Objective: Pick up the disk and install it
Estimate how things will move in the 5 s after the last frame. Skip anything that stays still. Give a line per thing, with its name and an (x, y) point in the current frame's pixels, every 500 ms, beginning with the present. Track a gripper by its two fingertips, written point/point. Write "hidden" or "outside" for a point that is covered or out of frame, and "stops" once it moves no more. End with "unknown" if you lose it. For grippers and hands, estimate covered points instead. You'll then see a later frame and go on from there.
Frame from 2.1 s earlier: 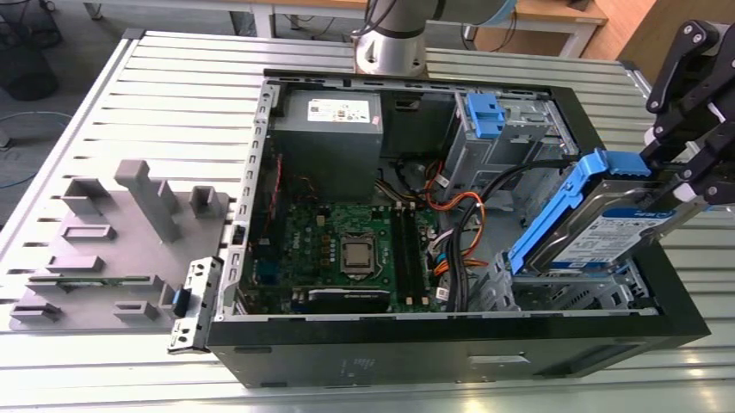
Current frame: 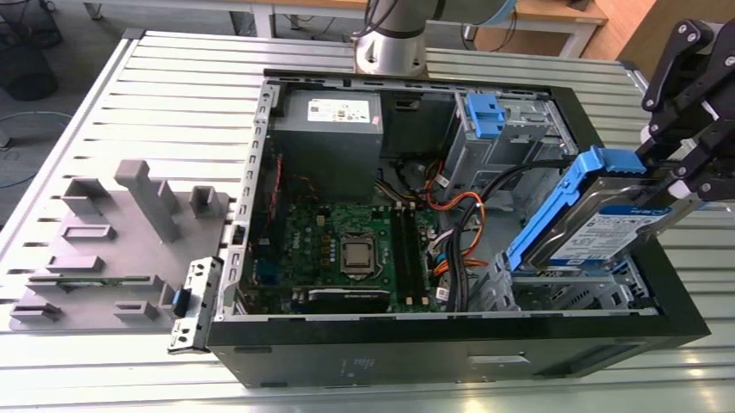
hard disk in blue caddy: (599, 218) (597, 221) (594, 223) (591, 226) (589, 229) (586, 232) (581, 238) (575, 244) (570, 250) (565, 256) (560, 262)
gripper: (636, 172)/(650, 198) (633, 174)/(647, 200) (629, 178)/(643, 204) (627, 180)/(641, 206) (627, 181)/(640, 206) (622, 186)/(635, 211) (616, 193)/(628, 218) (610, 200)/(622, 225) (604, 207)/(616, 231) (599, 213)/(610, 238) (593, 220)/(603, 244)

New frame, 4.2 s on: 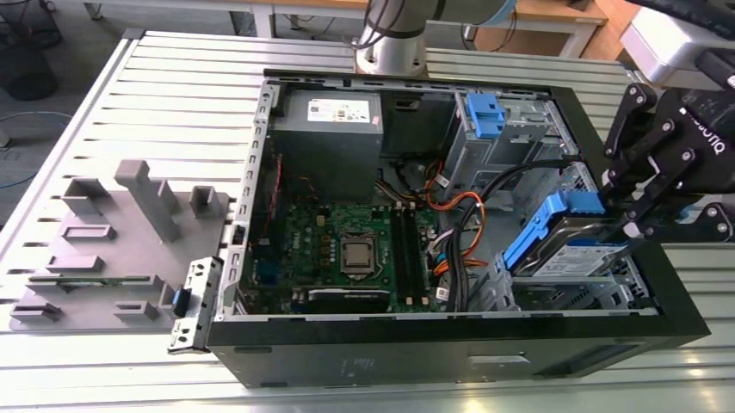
hard disk in blue caddy: (568, 252) (563, 258) (558, 264) (554, 270) (550, 273) (547, 277) (543, 281) (543, 281) (543, 281) (534, 292) (527, 301)
gripper: (602, 209)/(613, 234) (597, 216)/(608, 240) (591, 223)/(601, 247) (586, 229)/(596, 252) (581, 235)/(591, 258) (577, 241)/(587, 264) (574, 245)/(583, 268) (574, 245)/(583, 268) (573, 242)/(585, 271) stops

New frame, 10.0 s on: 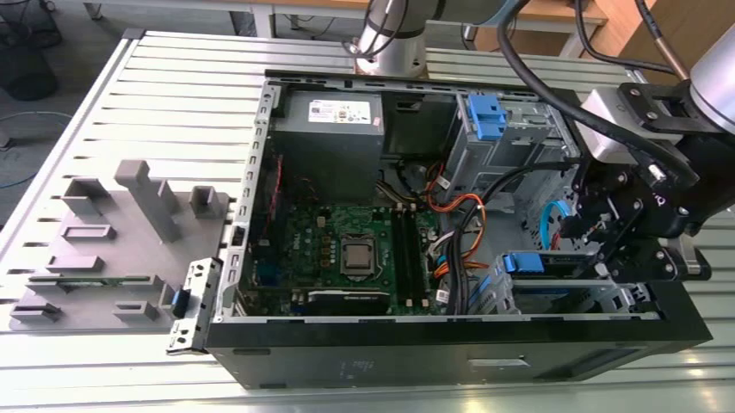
gripper: (575, 234)/(590, 270) (578, 230)/(593, 267) (581, 227)/(597, 263) (582, 225)/(599, 262) (583, 225)/(599, 261) (581, 222)/(597, 259) (579, 218)/(594, 254) (576, 213)/(591, 248) stops

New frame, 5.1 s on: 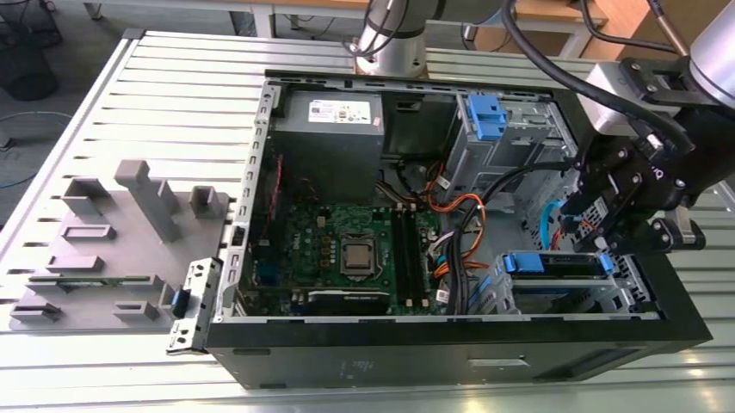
gripper: (575, 211)/(589, 245) (572, 214)/(586, 247) (572, 214)/(586, 248) (573, 216)/(585, 246) (575, 224)/(581, 239) (577, 228)/(579, 234) (577, 229)/(579, 234) (577, 230)/(579, 236) (576, 234)/(578, 239) (575, 236)/(577, 242) (574, 240)/(576, 245)

